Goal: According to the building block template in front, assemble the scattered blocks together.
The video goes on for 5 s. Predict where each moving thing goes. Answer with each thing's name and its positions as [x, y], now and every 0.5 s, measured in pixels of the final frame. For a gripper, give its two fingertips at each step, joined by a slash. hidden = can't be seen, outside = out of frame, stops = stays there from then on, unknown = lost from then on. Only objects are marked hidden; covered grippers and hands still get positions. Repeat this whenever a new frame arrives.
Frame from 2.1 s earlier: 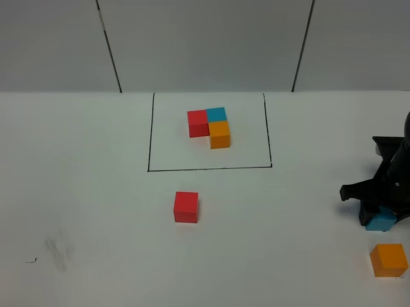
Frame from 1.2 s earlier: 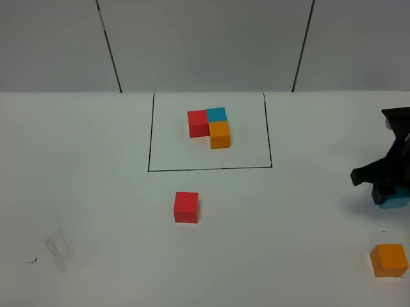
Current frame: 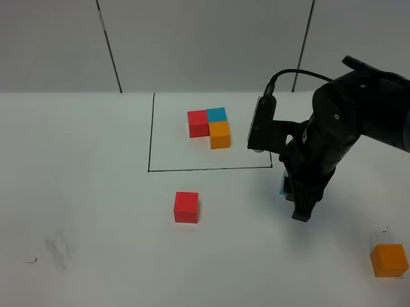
blue cube: [293, 185] [291, 189] [272, 189] [251, 189] [252, 188] [237, 189] [224, 194] [225, 194] [226, 201] [223, 203] [219, 204]
black robot gripper: [291, 198]/[299, 177] [290, 204]/[295, 179] [273, 204]/[275, 179] [253, 204]/[253, 179] [253, 203]/[253, 178] [238, 203]/[239, 179] [224, 209]/[226, 184] [223, 210]/[227, 185] [224, 216]/[227, 191] [221, 217]/[223, 192] [218, 219]/[219, 194]

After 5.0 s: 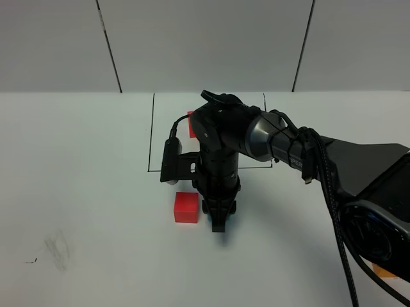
black robot gripper: [218, 219]/[220, 194] [216, 221]/[217, 196] [214, 222]/[214, 197] [213, 222]/[214, 197] [214, 222]/[214, 197] [214, 221]/[213, 196] [214, 221]/[212, 195] [215, 220]/[213, 195] [214, 221]/[212, 190] [214, 222]/[210, 186] [234, 190]/[237, 161]

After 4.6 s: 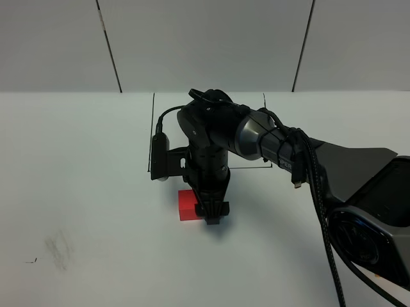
black robot gripper: [213, 222]/[210, 185] [239, 182]/[243, 155] [265, 141]/[277, 126] [307, 135]/[324, 126] [371, 171]/[389, 162] [401, 218]/[409, 211] [400, 238]/[409, 232] [390, 239]/[406, 231] [385, 245]/[404, 235] [382, 254]/[402, 246] [375, 259]/[397, 251]

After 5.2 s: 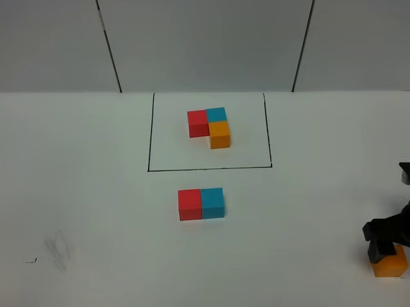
orange cube: [389, 260] [389, 260] [389, 260] [389, 260] [389, 260] [388, 259] [387, 259] [390, 255] [397, 246] [375, 248] [320, 243]
black robot gripper: [373, 262]/[395, 253] [363, 263]/[409, 258] [362, 265]/[409, 260] [361, 267]/[409, 262] [361, 268]/[409, 263] [365, 267]/[408, 262] [368, 266]/[406, 260] [372, 261]/[407, 256] [379, 251]/[409, 247] [355, 254]/[395, 247] [300, 249]/[342, 243]

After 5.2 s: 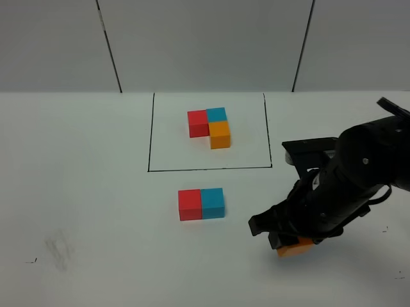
orange cube: [293, 240] [266, 236] [252, 258] [238, 249] [223, 241] [218, 239] [231, 238] [227, 234] [217, 229] [216, 227] [214, 226]
black robot gripper: [274, 247]/[317, 240] [249, 243]/[287, 237] [237, 271]/[273, 261] [221, 260]/[256, 249] [205, 249]/[240, 238] [201, 247]/[235, 235] [213, 245]/[249, 237] [210, 241]/[245, 235] [201, 237]/[234, 232] [199, 234]/[232, 230] [198, 232]/[230, 228]

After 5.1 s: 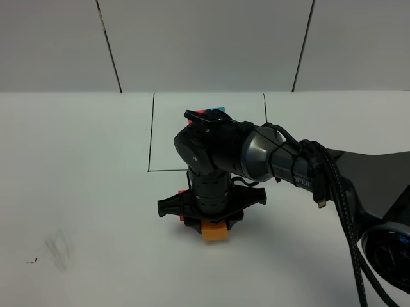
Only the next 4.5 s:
orange cube: [214, 225] [214, 226] [213, 231] [210, 234] [209, 230] [211, 226] [212, 223] stops
black robot gripper: [198, 231]/[230, 228] [199, 231]/[230, 228] [198, 237]/[229, 233] [195, 241]/[226, 237] [194, 237]/[225, 233] [196, 233]/[227, 229] [197, 230]/[228, 227] stops

